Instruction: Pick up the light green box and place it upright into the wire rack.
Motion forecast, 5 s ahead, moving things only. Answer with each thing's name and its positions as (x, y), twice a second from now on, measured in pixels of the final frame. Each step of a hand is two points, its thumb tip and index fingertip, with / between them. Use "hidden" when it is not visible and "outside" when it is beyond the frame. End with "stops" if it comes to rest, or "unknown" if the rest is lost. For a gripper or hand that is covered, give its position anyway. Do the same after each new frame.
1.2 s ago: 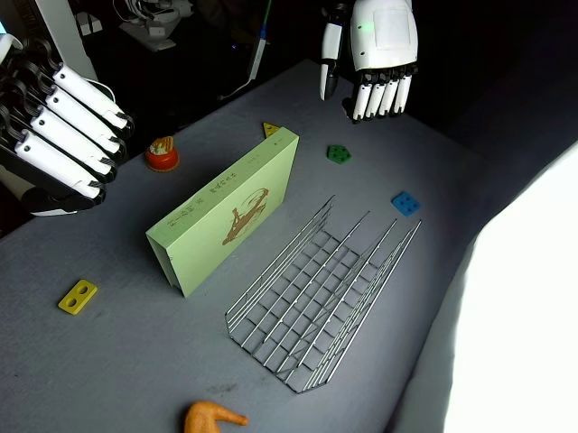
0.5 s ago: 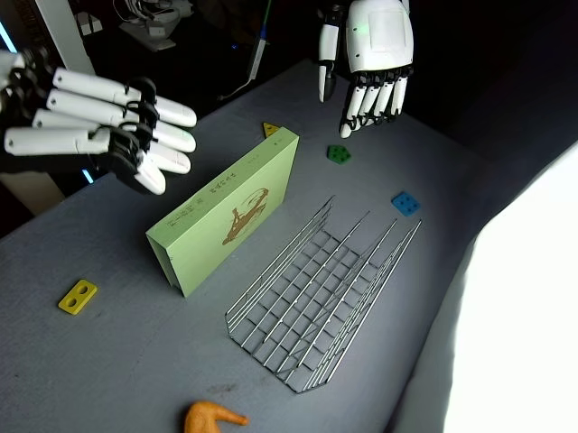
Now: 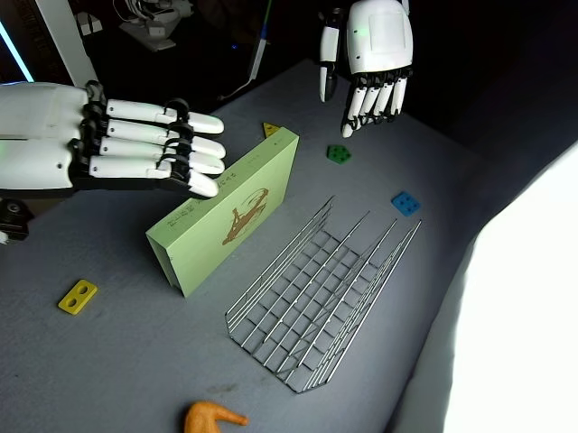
light green box: (225, 209) (225, 209) (225, 209) (225, 209) (222, 208) (219, 207) (211, 206) (226, 200) (240, 190) (246, 178) (264, 192)
left white robot hand: (152, 144)/(221, 126) (177, 157)/(272, 144) (193, 175)/(292, 168) (201, 182)/(296, 179) (203, 186)/(273, 190) (206, 188)/(248, 196) (206, 189)/(242, 197) (217, 180)/(260, 184) (228, 162)/(279, 169) (230, 146)/(288, 150) (253, 158)/(310, 162)

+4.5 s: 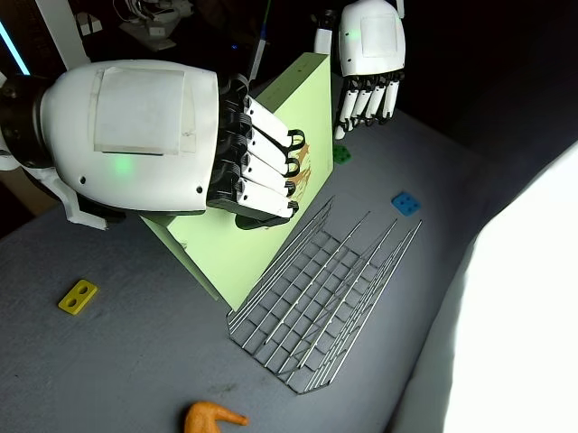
light green box: (246, 178) (264, 192) (280, 205) (284, 214) (289, 224) (294, 233) (293, 242) (294, 250) (296, 256) (298, 262) (299, 263)
left white robot hand: (230, 146)/(288, 150) (253, 158)/(310, 162) (272, 170)/(328, 174) (278, 181)/(331, 187) (285, 196)/(334, 202) (292, 209)/(340, 217) (290, 221)/(335, 230) (288, 228)/(336, 240) (285, 229)/(345, 244) (282, 229)/(355, 249) (284, 205)/(374, 222)

